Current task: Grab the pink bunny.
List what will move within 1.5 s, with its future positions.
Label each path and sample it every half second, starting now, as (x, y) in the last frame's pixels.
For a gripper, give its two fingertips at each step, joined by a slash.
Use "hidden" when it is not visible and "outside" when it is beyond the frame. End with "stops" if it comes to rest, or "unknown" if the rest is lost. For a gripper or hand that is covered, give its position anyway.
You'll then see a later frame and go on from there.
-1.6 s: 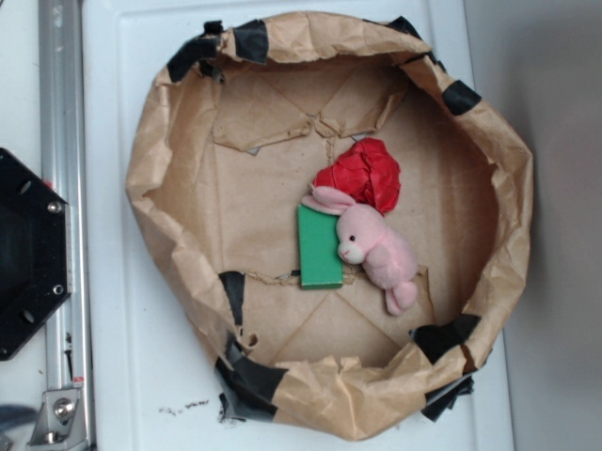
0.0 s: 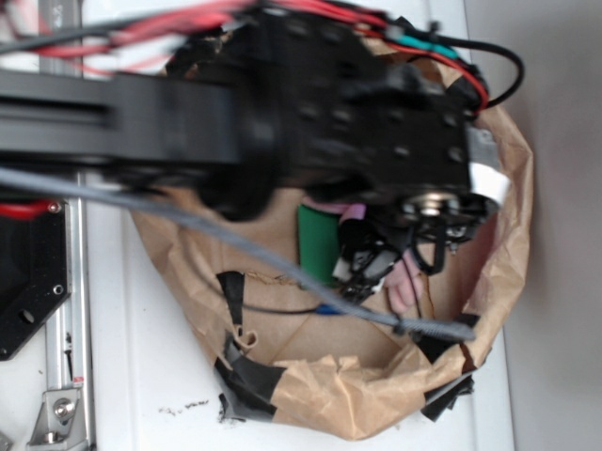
pink plush bunny: (371, 247) hidden (351, 221) (317, 142)
green block: (320, 246) (313, 246) (306, 246) (306, 246)
black robot gripper: (357, 263)/(397, 212) (367, 295)/(393, 238) (354, 255)/(377, 203) (329, 183)/(356, 117)

